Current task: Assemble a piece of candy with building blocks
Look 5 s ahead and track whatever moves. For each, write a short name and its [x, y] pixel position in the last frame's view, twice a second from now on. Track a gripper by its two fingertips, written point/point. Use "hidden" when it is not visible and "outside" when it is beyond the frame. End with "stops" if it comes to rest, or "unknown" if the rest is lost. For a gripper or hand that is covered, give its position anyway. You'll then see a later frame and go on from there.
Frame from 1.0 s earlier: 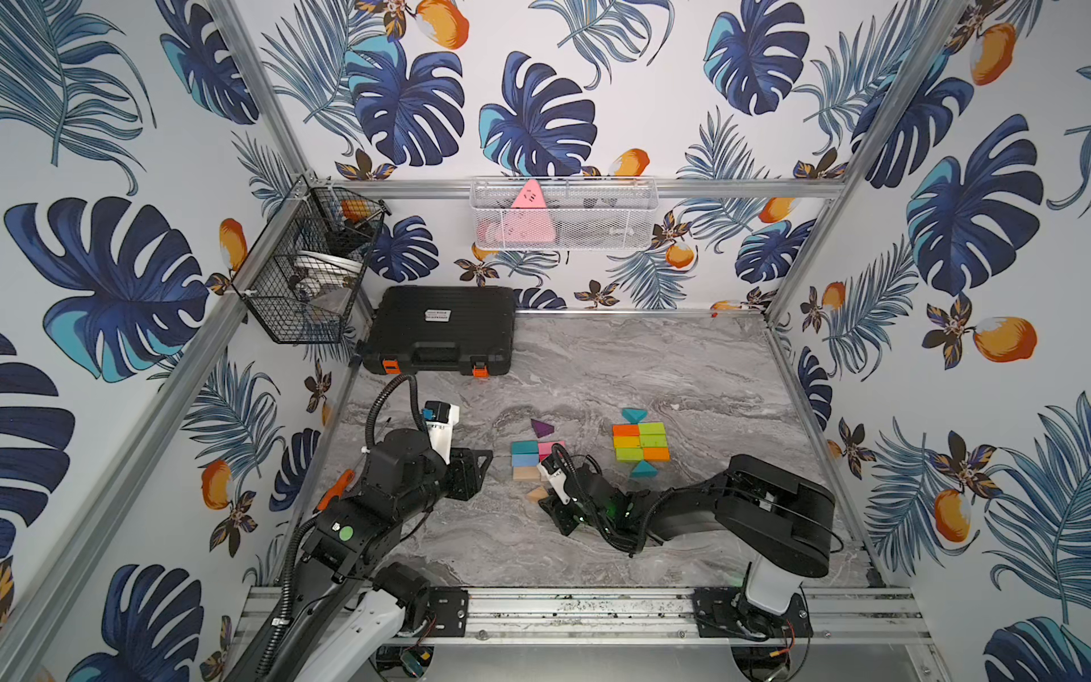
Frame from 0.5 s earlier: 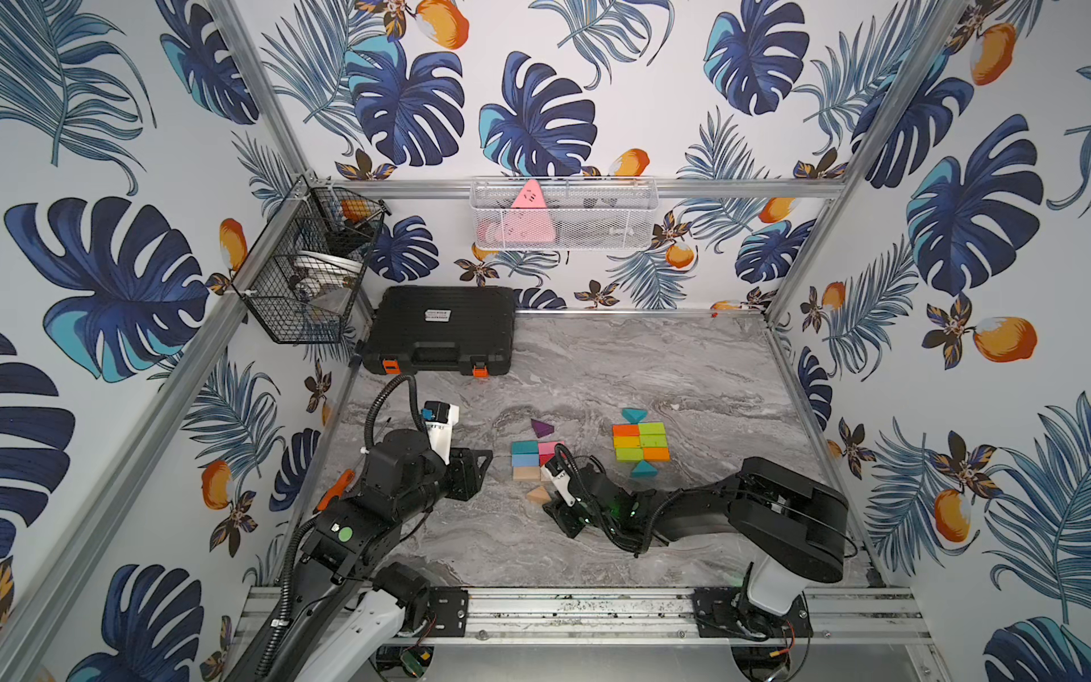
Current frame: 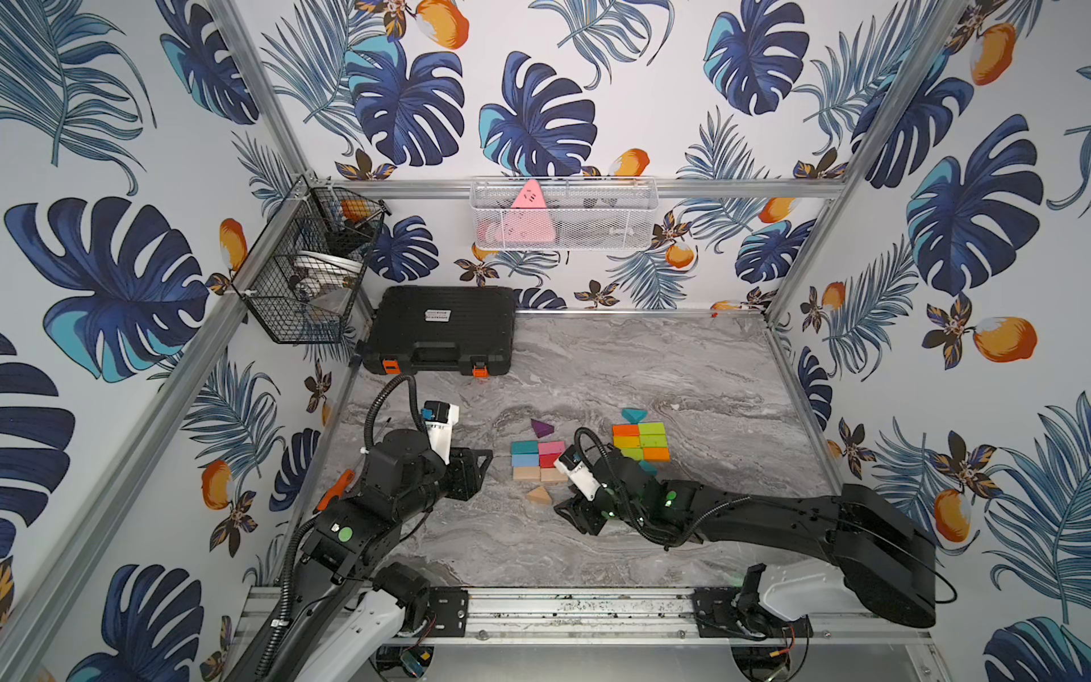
robot's left gripper: [471, 451]/[493, 454] [471, 451]/[493, 454] [471, 451]/[493, 454] [472, 451]/[493, 453] [472, 450]/[494, 453] [472, 450]/[494, 453] [470, 450]/[493, 452] [451, 425]/[483, 421] [427, 435]/[467, 436] [432, 409]/[472, 410] [433, 405]/[473, 407]
robot's right gripper: [556, 507]/[571, 488] [562, 422]/[573, 417] [549, 410]/[557, 405] [538, 416]/[544, 412] [530, 421]/[536, 416] [533, 410]/[543, 402] [554, 395]/[568, 387] [652, 423]/[695, 418] [700, 426]/[744, 437] [707, 416]/[749, 427] [710, 402]/[751, 413]

